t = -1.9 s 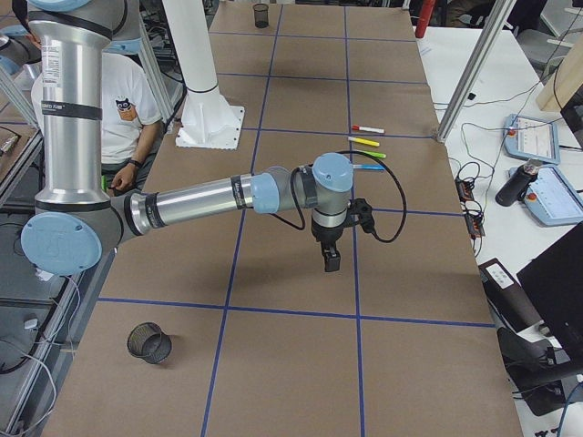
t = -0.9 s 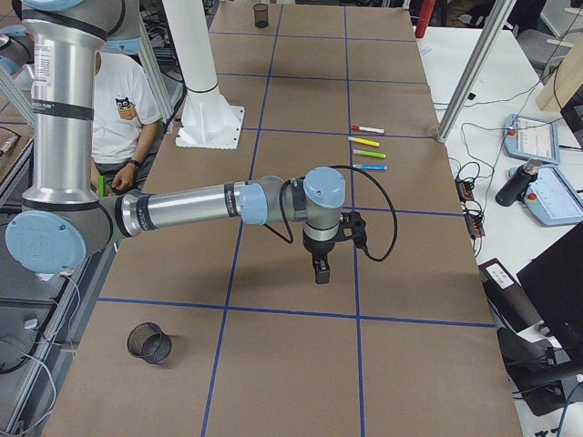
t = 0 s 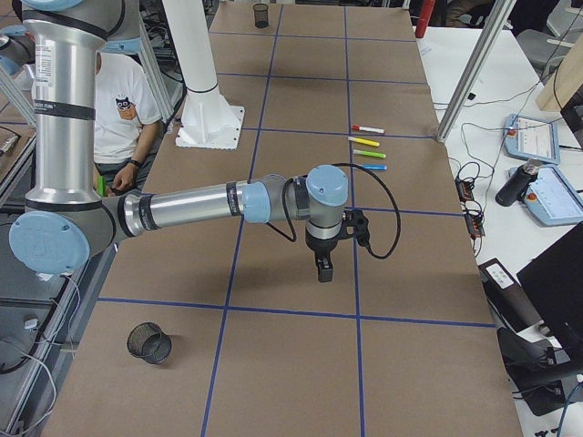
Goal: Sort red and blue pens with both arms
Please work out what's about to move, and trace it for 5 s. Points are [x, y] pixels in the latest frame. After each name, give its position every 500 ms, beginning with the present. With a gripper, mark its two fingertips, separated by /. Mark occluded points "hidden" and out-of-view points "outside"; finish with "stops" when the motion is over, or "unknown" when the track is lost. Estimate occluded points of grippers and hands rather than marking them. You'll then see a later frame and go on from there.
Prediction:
robot's left gripper: outside/[323, 0] outside outside outside/[324, 3] [337, 14]/[334, 18] [348, 37]/[345, 43] [353, 67]/[352, 75] [359, 92]/[358, 102] [363, 113]/[360, 123] [362, 119]/[359, 129] [358, 124]/[356, 131]
robot's right gripper: [316, 249]/[323, 279] [317, 255]/[323, 285] [315, 253]/[322, 283] [317, 249]/[324, 278] [317, 243]/[325, 273] [314, 245]/[321, 274] [318, 242]/[328, 270] [325, 229]/[332, 255] stops

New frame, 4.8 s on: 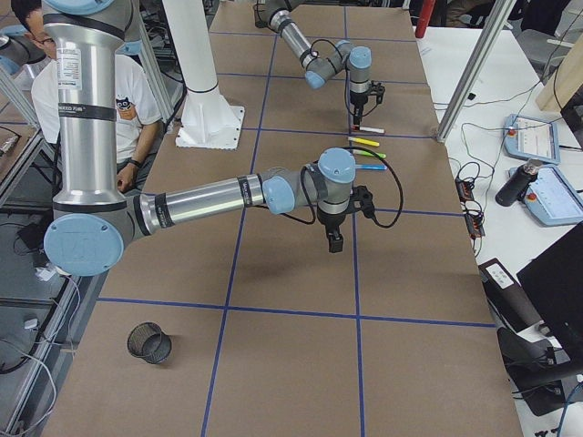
white marker with red cap: [368, 129] [371, 125] [374, 120] [377, 107] [379, 72] [382, 37] hidden hidden hidden hidden hidden
robot's left gripper: [358, 123]/[356, 131] [357, 126]/[355, 132] [357, 127]/[356, 129] [365, 112]/[365, 114] [372, 82]/[372, 84] [373, 45]/[373, 46] [366, 9]/[365, 11] outside outside outside outside
robot's right gripper: [324, 224]/[332, 250] [324, 225]/[331, 251] [323, 226]/[331, 252] [324, 229]/[332, 254] [325, 230]/[332, 255] [331, 229]/[339, 254] [341, 224]/[350, 248] [347, 223]/[357, 246] [346, 222]/[356, 245] [346, 225]/[355, 248] [348, 233]/[357, 257]

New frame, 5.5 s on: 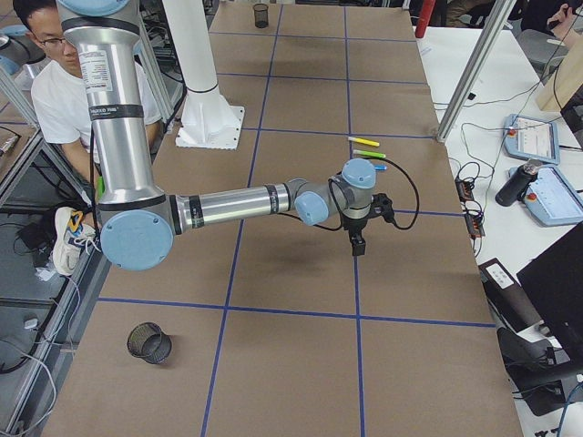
robot's right gripper: [347, 231]/[355, 254] [347, 228]/[356, 251] [348, 229]/[356, 252] [348, 228]/[356, 251] [351, 221]/[358, 244] [354, 195]/[357, 217] [351, 174]/[351, 194] [348, 166]/[349, 184] [348, 160]/[348, 177] [353, 157]/[353, 173] [357, 158]/[357, 171]

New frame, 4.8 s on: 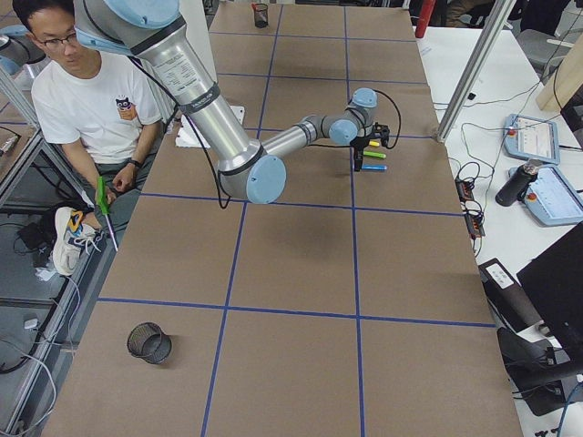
blue pen: [369, 167] [369, 167] [370, 168] [376, 175] [382, 207] [360, 247] [310, 287] [256, 306] [208, 309] [160, 311] [150, 324]
robot's right gripper: [356, 157]/[356, 171] [358, 161]/[359, 172] [357, 167]/[357, 170] [363, 171]/[363, 174] [371, 205]/[371, 208] [349, 248]/[351, 252] [296, 287]/[297, 291] [238, 303]/[238, 309] [197, 294]/[196, 300] [147, 300]/[146, 307] [120, 316]/[118, 322]

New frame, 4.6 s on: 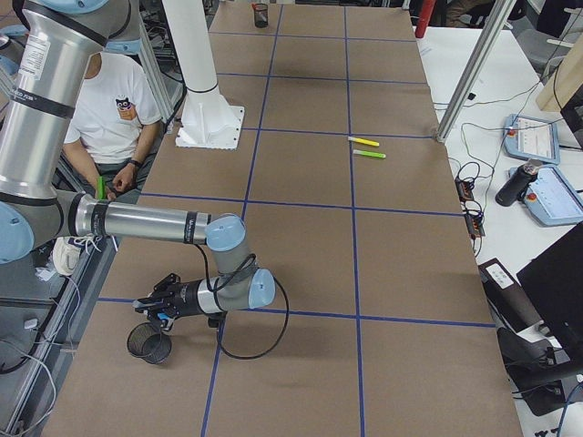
blue pen: [152, 311] [149, 326] [146, 340] stops
robot's right gripper: [141, 302]/[139, 309] [119, 320]/[117, 326] [122, 333]/[119, 342] [150, 318]/[142, 347] [222, 294]/[220, 328] [283, 272]/[288, 304] [319, 256]/[326, 285] [341, 242]/[345, 271] [353, 240]/[354, 270] [350, 242]/[351, 271] [348, 240]/[349, 269]

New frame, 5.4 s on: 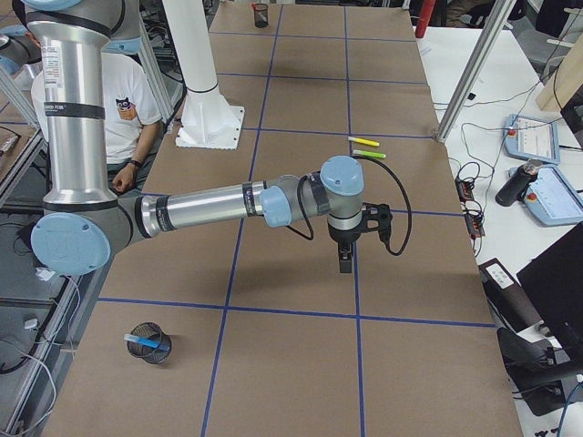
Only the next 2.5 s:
robot's right gripper: [347, 241]/[347, 270] [342, 241]/[342, 270] [338, 241]/[337, 270] [336, 241]/[335, 270] [332, 236]/[331, 266] [330, 235]/[329, 265]

